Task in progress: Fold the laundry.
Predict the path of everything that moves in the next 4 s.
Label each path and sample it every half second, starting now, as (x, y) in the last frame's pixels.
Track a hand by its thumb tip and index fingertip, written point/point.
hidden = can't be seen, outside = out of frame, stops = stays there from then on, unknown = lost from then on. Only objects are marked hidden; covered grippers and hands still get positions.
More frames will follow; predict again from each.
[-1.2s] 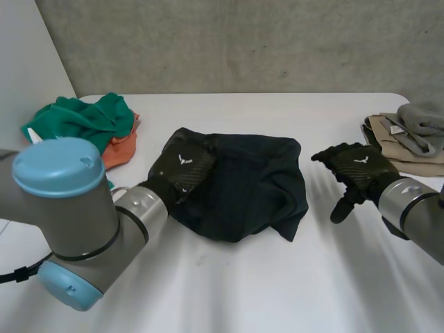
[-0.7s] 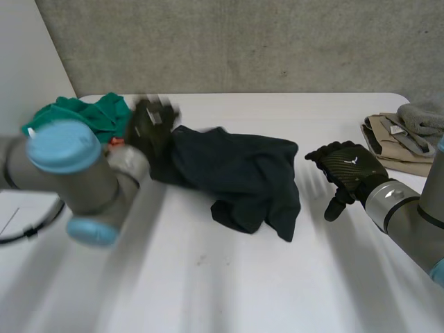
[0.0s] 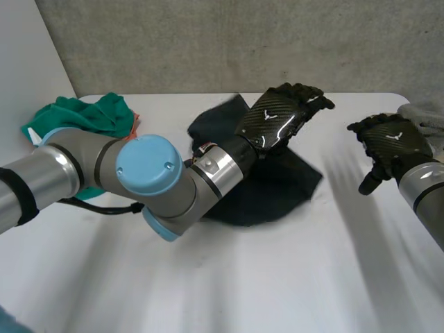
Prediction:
dark shorts: (244, 169) (239, 180) (239, 180) (226, 125) (248, 152) (244, 178) (240, 204) (243, 237) (241, 198)
left robot hand: (296, 132)/(333, 106) (164, 184)/(188, 148) (166, 204)/(174, 190) (148, 78)/(152, 64) (153, 97)/(159, 83) (153, 170)/(161, 156) (153, 242)/(163, 228) (166, 307)/(176, 293) (176, 182)/(190, 154)
right robot hand: (363, 191)/(348, 128) (348, 206)/(318, 157) (309, 209)/(296, 194) (339, 95)/(328, 81) (347, 101)/(337, 89) (343, 168)/(330, 154) (339, 234)/(323, 220) (346, 276)/(328, 258) (318, 183)/(304, 152)

